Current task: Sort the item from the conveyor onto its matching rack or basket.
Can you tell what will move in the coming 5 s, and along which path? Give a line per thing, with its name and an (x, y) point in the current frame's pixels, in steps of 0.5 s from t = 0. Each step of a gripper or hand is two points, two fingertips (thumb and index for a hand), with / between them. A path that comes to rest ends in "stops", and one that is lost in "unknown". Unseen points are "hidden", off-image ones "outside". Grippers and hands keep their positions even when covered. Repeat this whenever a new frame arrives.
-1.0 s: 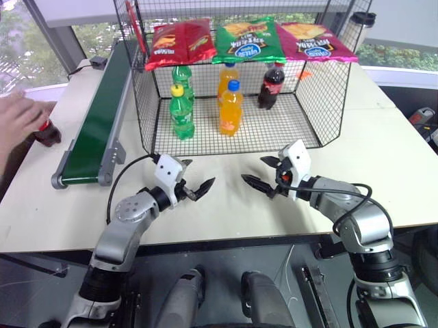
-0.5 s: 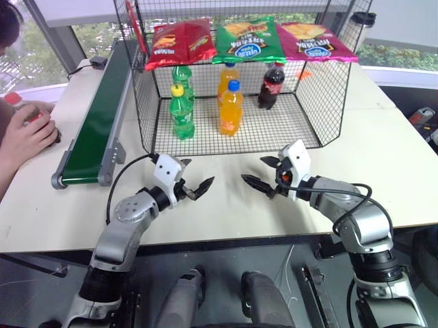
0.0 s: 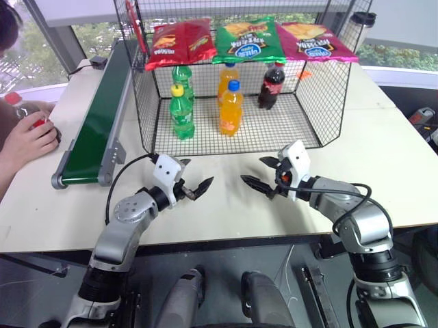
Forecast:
cola bottle: (37, 124) (56, 105) (102, 62) (103, 65) (95, 83) (85, 107) (72, 136) (72, 136) (131, 121) (217, 163) (228, 164)
left gripper: (191, 159)/(214, 176) (191, 159)/(214, 176) (191, 159)/(214, 176) (183, 153)/(208, 171) (108, 136)/(139, 147) (76, 140)/(111, 146) (72, 146)/(107, 149) (83, 140)/(112, 141) (140, 131)/(165, 137) (221, 168)/(237, 184) (232, 170)/(248, 186)
right gripper: (240, 175)/(259, 159) (240, 175)/(259, 159) (240, 175)/(259, 159) (236, 177)/(254, 159) (227, 181)/(240, 156) (222, 182)/(235, 154) (221, 182)/(233, 155) (221, 181)/(234, 153) (218, 173)/(234, 145) (216, 155)/(234, 131) (216, 151)/(229, 133)
hand on the right: (44, 113)/(53, 124) (60, 96)/(71, 104) (97, 55)/(113, 55) (36, 111)/(48, 118) outside outside outside outside outside outside outside

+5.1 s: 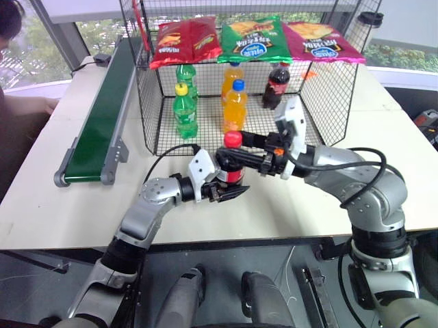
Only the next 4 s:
cola bottle: (231, 164) (231, 165) (250, 140) (278, 114) stops
left gripper: (235, 171)/(250, 186) (235, 165)/(252, 183) (213, 158)/(232, 180) (192, 152)/(216, 167) (195, 150)/(220, 164) (195, 151)/(220, 166) (194, 152)/(220, 167) (190, 157)/(215, 172) (185, 167)/(209, 182)
right gripper: (216, 150)/(228, 133) (219, 149)/(228, 136) (244, 119)/(255, 110) (278, 90)/(291, 83) (272, 92)/(288, 86) (270, 89)/(290, 84) (267, 95)/(292, 87) (254, 148)/(274, 133) (227, 175)/(244, 160)

